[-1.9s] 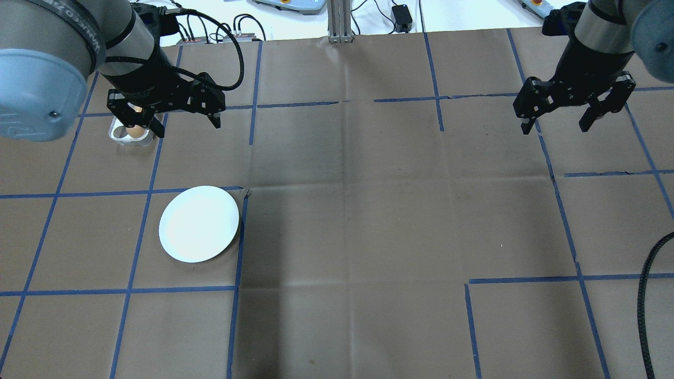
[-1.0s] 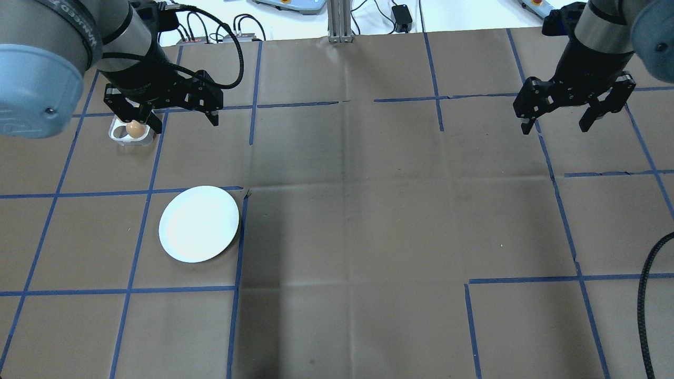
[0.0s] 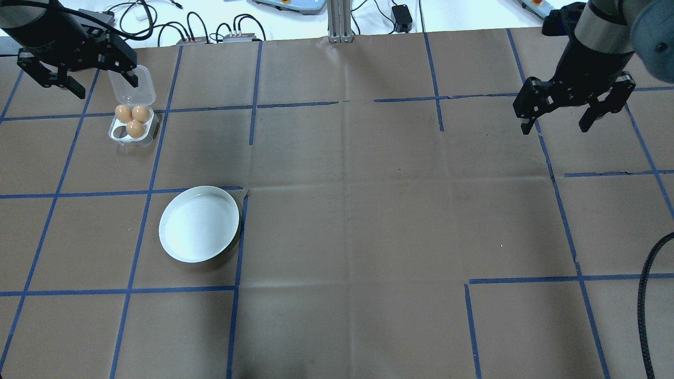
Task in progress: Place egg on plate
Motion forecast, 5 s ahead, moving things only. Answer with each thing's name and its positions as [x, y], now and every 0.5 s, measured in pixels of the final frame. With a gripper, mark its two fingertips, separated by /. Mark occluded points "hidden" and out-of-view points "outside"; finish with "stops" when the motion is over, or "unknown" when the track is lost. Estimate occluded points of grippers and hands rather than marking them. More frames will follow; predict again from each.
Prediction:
robot's left gripper: [85, 94]/[135, 84] [64, 81]/[111, 73] [51, 86]/[93, 83] [82, 104]/[118, 103] [108, 126]/[141, 125] [116, 133]/[148, 133] [121, 135]/[147, 135] [123, 135]/[144, 134] [124, 134]/[142, 133] [129, 132]/[136, 132] [131, 132]/[131, 132]

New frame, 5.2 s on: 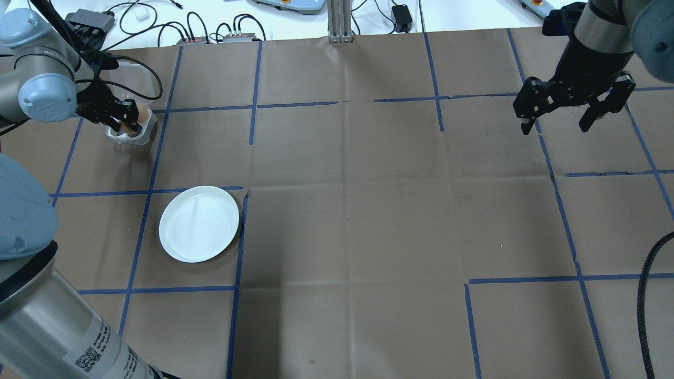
brown egg: [127, 126] [118, 122] [156, 135] [198, 175] [211, 199] stops
robot's left gripper: [128, 129]/[128, 129] [117, 123]/[117, 123] [159, 139]/[159, 139] [203, 176]/[203, 176] [196, 204]/[227, 198] [187, 198]/[226, 191] [154, 158]/[196, 151] [100, 116]/[143, 113] [65, 97]/[104, 106] [69, 78]/[98, 95] [85, 80]/[103, 102]

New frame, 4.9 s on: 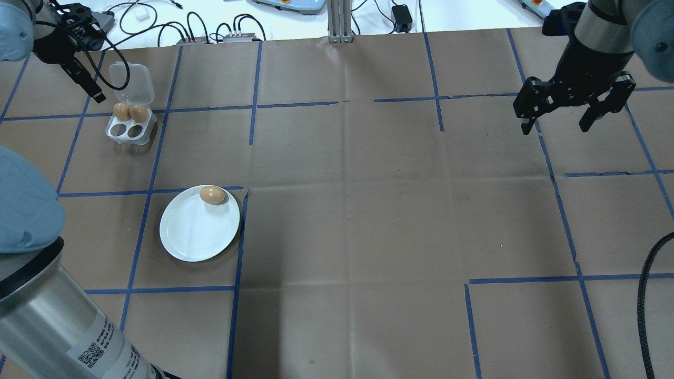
robot's left gripper: [82, 78]/[101, 100] [105, 92]/[118, 113] [112, 94]/[124, 115] [113, 96]/[126, 116] [115, 100]/[127, 120] [112, 101]/[122, 121] [115, 103]/[123, 125] [116, 104]/[123, 124] [116, 104]/[122, 121] [118, 108]/[123, 121] [119, 110]/[122, 118]

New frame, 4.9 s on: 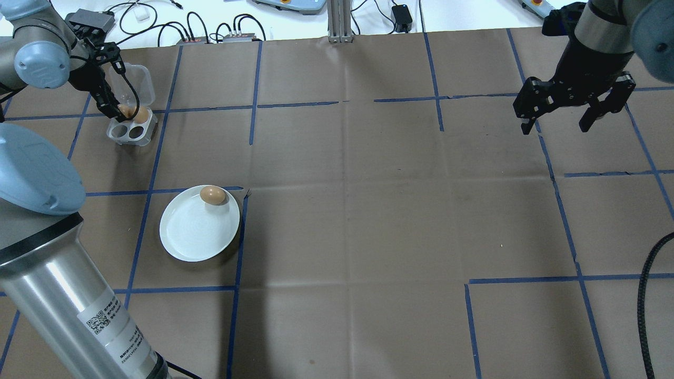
brown egg: [124, 111] [122, 110] [116, 104] [107, 108] [116, 149] [153, 194] [183, 215] [191, 202] [185, 200] stops
robot's left gripper: [119, 110]/[122, 119] [118, 110]/[120, 116] [111, 104]/[113, 110] [97, 101]/[99, 106] [106, 145]/[110, 151] [146, 197]/[151, 203] [164, 206]/[185, 228] [165, 194]/[187, 217] [138, 148]/[163, 172] [105, 115]/[138, 132] [83, 106]/[121, 109]

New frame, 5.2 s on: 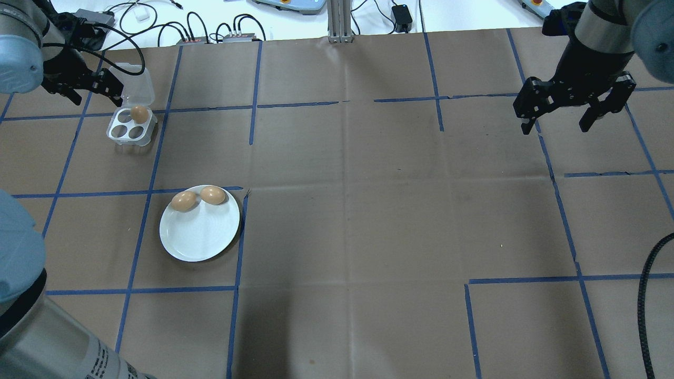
brown egg: [139, 114] [139, 114] [139, 114] [139, 114] [139, 114] [139, 114] [138, 115] [135, 113] [127, 111] [133, 134] [166, 181]
robot's left gripper: [81, 100]/[119, 103] [102, 100]/[137, 100] [122, 114]/[155, 113] [124, 111]/[153, 111] [130, 114]/[151, 114] [134, 115]/[147, 115] [138, 115]/[142, 115] [137, 112]/[137, 112] [123, 105]/[123, 105] [133, 132]/[133, 132] [173, 189]/[173, 189]

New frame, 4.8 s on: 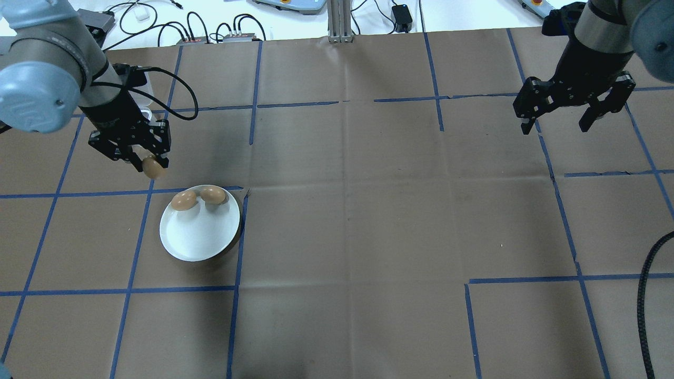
brown egg: [152, 167] [185, 199] [198, 204] [200, 207] stops
robot's left gripper: [155, 167]/[155, 167] [189, 203]/[189, 203] [195, 205]/[201, 204] [174, 203]/[213, 198] [158, 187]/[200, 180] [133, 173]/[181, 163] [137, 147]/[191, 135] [158, 153]/[213, 143] [161, 154]/[215, 146] [163, 138]/[217, 130] [164, 129]/[217, 121]

